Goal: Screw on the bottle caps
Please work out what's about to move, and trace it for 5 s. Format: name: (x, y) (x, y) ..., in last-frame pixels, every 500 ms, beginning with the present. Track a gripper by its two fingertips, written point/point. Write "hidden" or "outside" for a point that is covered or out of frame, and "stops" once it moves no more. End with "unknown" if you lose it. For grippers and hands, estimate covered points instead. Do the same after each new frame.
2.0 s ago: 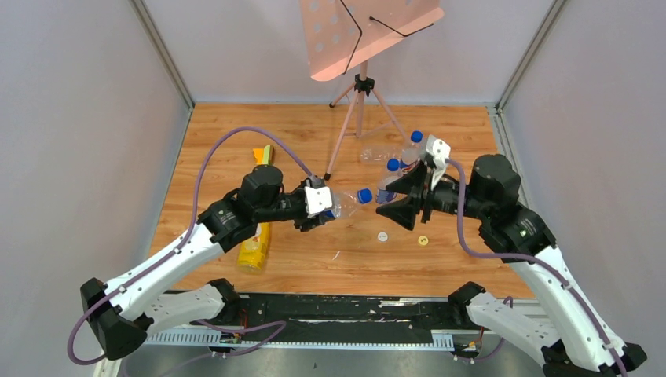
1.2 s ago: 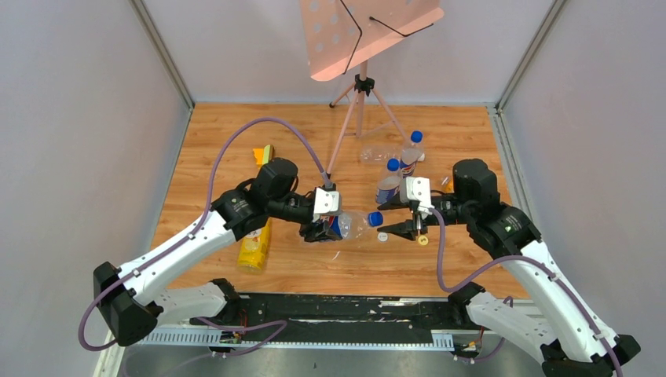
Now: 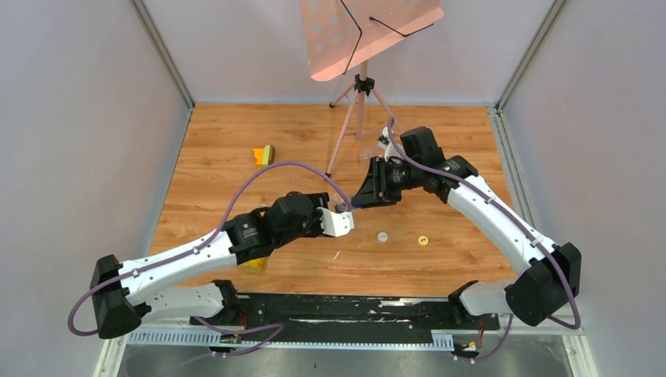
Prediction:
clear bottle with blue cap: (325, 212) (332, 206) (338, 221) (339, 223) (336, 224) (336, 224) (330, 215) (328, 208) (329, 210) (333, 226) (333, 227)
robot's left gripper: (320, 197)/(324, 217) (324, 195)/(329, 216) (336, 211)/(335, 232) (340, 213)/(338, 234) (338, 215)/(335, 236) (338, 214)/(335, 235) (330, 203)/(330, 225) (321, 190)/(324, 210) (331, 204)/(330, 225) (336, 217)/(332, 238) (336, 218)/(332, 239)
robot's right gripper: (353, 202)/(359, 204) (370, 209)/(378, 191) (379, 230)/(378, 206) (375, 226)/(374, 208) (372, 224)/(371, 211) (370, 226)/(369, 212) (361, 212)/(363, 203) (351, 198)/(360, 197) (377, 228)/(381, 201) (372, 232)/(370, 210) (369, 230)/(366, 216)

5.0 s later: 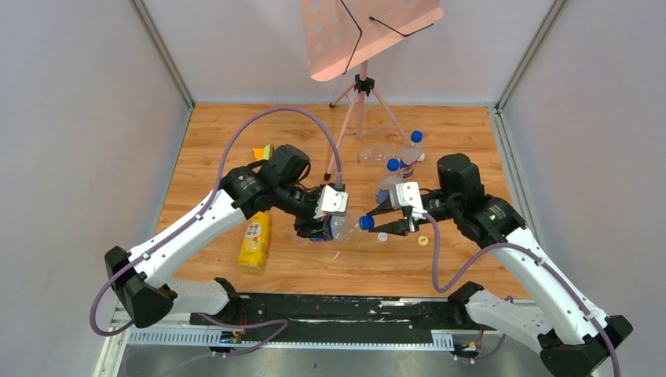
clear bottle with blue cap: (333, 227) (324, 212) (311, 200) (323, 207) (329, 219) (332, 228) (326, 221) (318, 207) (321, 200) (325, 202) (325, 214)
robot's left gripper: (336, 218)/(332, 239) (327, 204)/(328, 225) (314, 190)/(317, 209) (316, 190)/(320, 211) (330, 212)/(328, 234) (334, 219)/(331, 240) (324, 208)/(324, 230) (321, 197)/(323, 217) (318, 190)/(325, 218) (335, 185)/(338, 220) (344, 192)/(344, 225)
robot's right gripper: (368, 229)/(366, 217) (358, 214)/(360, 205) (350, 202)/(356, 203) (366, 188)/(380, 174) (372, 234)/(373, 207) (368, 233)/(366, 219) (356, 214)/(357, 205) (352, 206)/(358, 206) (354, 193)/(361, 191) (360, 197)/(365, 191) (362, 208)/(365, 199)

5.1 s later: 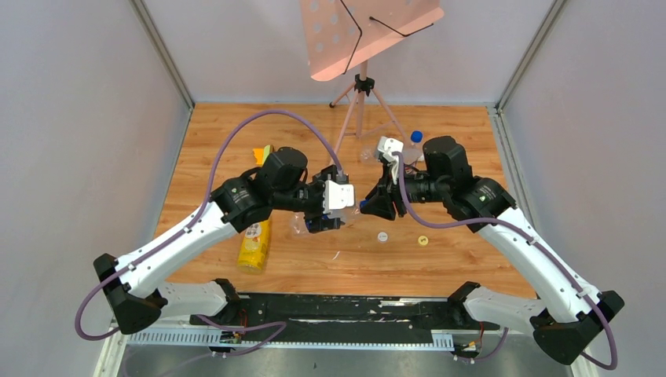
clear bottle with blue cap: (325, 217) (320, 220) (317, 225) (318, 222) (320, 216) (318, 202) (314, 177) (307, 157) stops
robot's left gripper: (344, 192)/(345, 224) (352, 197)/(353, 221) (353, 200)/(353, 228) (347, 207)/(349, 223) (344, 200)/(349, 216) (323, 182)/(334, 193) (310, 155)/(324, 160) (299, 135)/(312, 138) (301, 139)/(315, 142) (295, 140)/(321, 146) (291, 142)/(318, 150)
robot's right gripper: (362, 208)/(365, 199) (358, 211)/(360, 202) (354, 214)/(357, 205) (354, 211)/(357, 202) (349, 196)/(356, 193) (385, 179)/(415, 162) (433, 188)/(472, 179) (454, 191)/(494, 189) stops

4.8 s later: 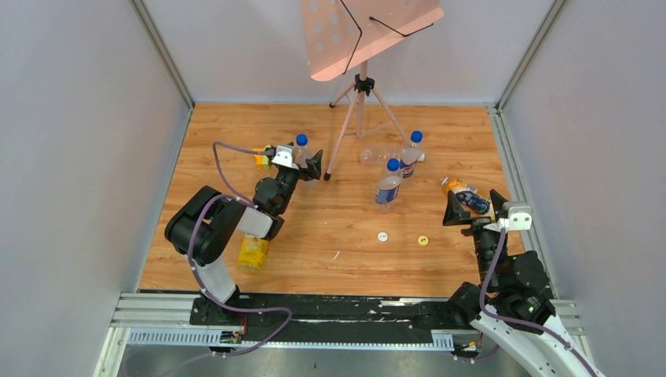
yellow bottle: (254, 241) (254, 241) (254, 241) (254, 241) (254, 240) (255, 239) (259, 236) (266, 238) (275, 241) (282, 244) (284, 246)
robot's left gripper: (294, 142)/(321, 149) (286, 149)/(313, 159) (248, 171)/(278, 175) (241, 206)/(272, 209) (247, 210)/(279, 213) (245, 228)/(275, 225) (244, 240)/(272, 235) (253, 240)/(275, 236) (271, 249)/(291, 248) (276, 245)/(300, 245) (278, 247)/(299, 247)
robot's right gripper: (449, 191)/(490, 189) (451, 191)/(491, 190) (454, 190)/(495, 191) (451, 190)/(492, 192) (446, 190)/(486, 190) (434, 193)/(472, 188) (437, 194)/(474, 190) (420, 194)/(453, 193) (399, 211)/(428, 217) (403, 216)/(431, 222) (404, 217)/(433, 226)

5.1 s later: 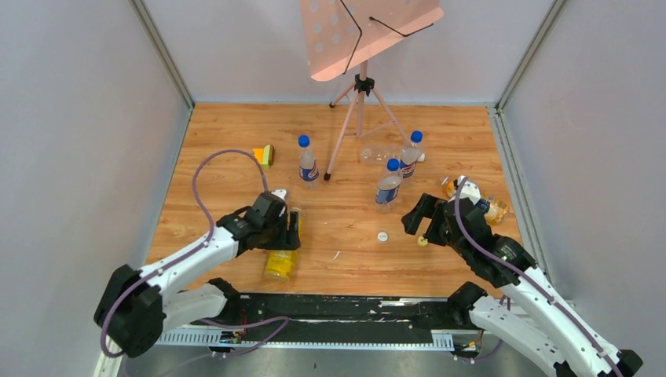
yellow bottle: (284, 246) (272, 217) (262, 211) (265, 209) (267, 210) (278, 212) (301, 210) (317, 209) (322, 211) stops
yellow bottle cap: (423, 241) (423, 241) (423, 241) (423, 241) (422, 240) (416, 230) (402, 201) (386, 187) (369, 192) (362, 194) (360, 194)
robot's left gripper: (278, 244)/(299, 244) (268, 210)/(287, 215) (257, 202)/(278, 214) (260, 201)/(280, 217) (261, 202)/(281, 218) (277, 205)/(294, 224) (306, 205)/(315, 229) (323, 197)/(325, 224) (323, 203)/(324, 230) stops
robot's right gripper: (403, 218)/(433, 227) (411, 221)/(438, 235) (417, 232)/(436, 246) (419, 234)/(432, 244) (420, 237)/(426, 242) (414, 226)/(421, 231) (406, 192)/(412, 190) (384, 188)/(388, 183) (367, 197)/(368, 189) (360, 198)/(361, 190) (359, 199)/(360, 191)

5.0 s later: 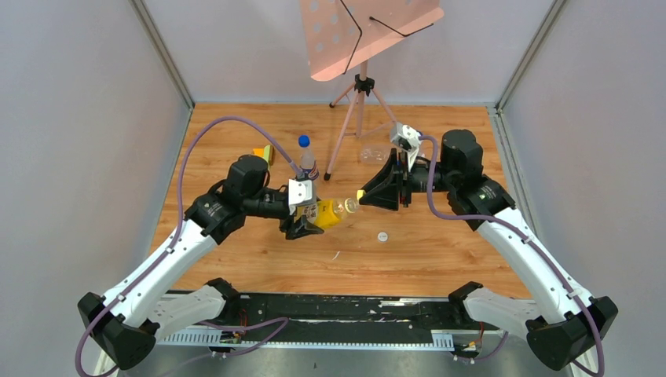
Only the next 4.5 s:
yellow bottle: (322, 213) (316, 215) (311, 216) (307, 220) (303, 226) (300, 231) (297, 234) (298, 234) (302, 231) (306, 228)
yellow bottle cap: (360, 194) (356, 196) (351, 199) (348, 203) (345, 209) (343, 215) (341, 220) (341, 220) (339, 215) (338, 210)
robot's left gripper: (322, 205)/(323, 230) (316, 203)/(319, 229) (314, 206)/(316, 232) (312, 205)/(315, 231) (311, 214)/(312, 238) (308, 224)/(307, 247) (304, 228)/(302, 250) (309, 231)/(309, 253) (310, 231)/(309, 253) (311, 220)/(315, 243)
robot's right gripper: (359, 199)/(360, 191) (358, 206)/(358, 198) (352, 207)/(351, 199) (348, 203)/(348, 195) (347, 210)/(346, 202) (344, 219)/(342, 210) (342, 228)/(339, 218) (345, 230)/(343, 219) (343, 229)/(339, 219) (338, 216)/(337, 207)

